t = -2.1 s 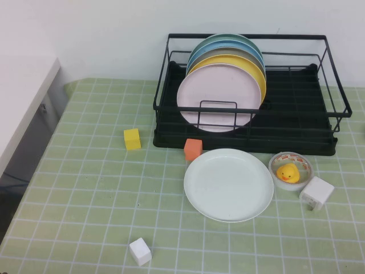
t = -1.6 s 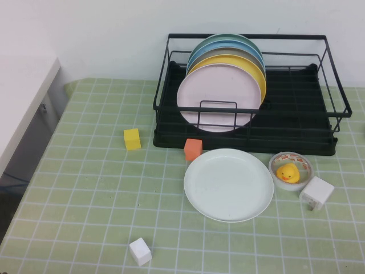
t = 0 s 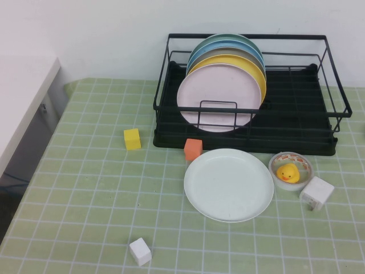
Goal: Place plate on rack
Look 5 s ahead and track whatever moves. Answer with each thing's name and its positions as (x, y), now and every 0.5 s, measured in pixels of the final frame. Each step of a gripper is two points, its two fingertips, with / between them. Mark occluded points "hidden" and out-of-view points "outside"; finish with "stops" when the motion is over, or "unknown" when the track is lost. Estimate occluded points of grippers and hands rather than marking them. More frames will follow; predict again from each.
white plate: (229, 185) (229, 185) (229, 185) (229, 185) (229, 185) (229, 185) (229, 185) (227, 186) (224, 187) (217, 183) (219, 168)
left gripper: outside outside outside (74, 216)/(73, 206) (124, 187)/(126, 169) (123, 144)/(122, 135) (123, 101)/(119, 102) (104, 100)/(99, 103) (82, 110)/(76, 114) (80, 130)/(74, 134) (106, 160)/(100, 162)
right gripper: outside outside outside outside outside outside (276, 182)/(275, 197) (269, 179)/(270, 197) (261, 175)/(262, 197) (257, 173)/(257, 191) (267, 166)/(271, 169)

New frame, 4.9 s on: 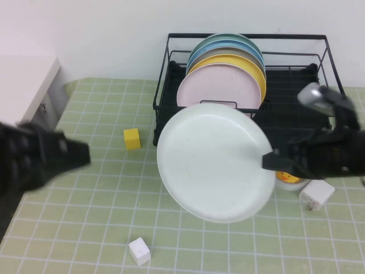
white plate: (216, 163) (229, 191) (221, 188) (230, 156) (214, 118) (217, 90) (217, 76) (219, 84) (219, 111) (219, 106) (219, 106)
left gripper: (90, 154)/(84, 156) (173, 186)/(163, 186) (169, 184)/(165, 185) (175, 141)/(165, 135) (168, 99)/(165, 88) (185, 70)/(182, 60) (194, 56)/(192, 47) (198, 66)/(194, 58) (206, 87)/(202, 82) (192, 70)/(189, 46) (150, 18)/(148, 9)
right gripper: (263, 162)/(267, 165) (284, 182)/(287, 184) (281, 178)/(285, 180) (264, 164)/(288, 140) outside outside outside outside outside outside outside

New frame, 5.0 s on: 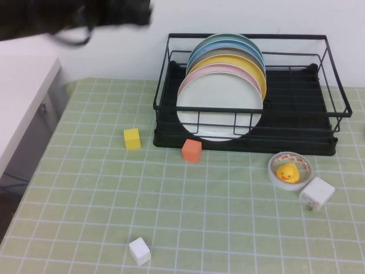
left gripper: (150, 18)/(148, 9) (100, 102)/(98, 94) (51, 187)/(48, 179) (11, 254)/(9, 247) outside outside outside outside outside outside outside

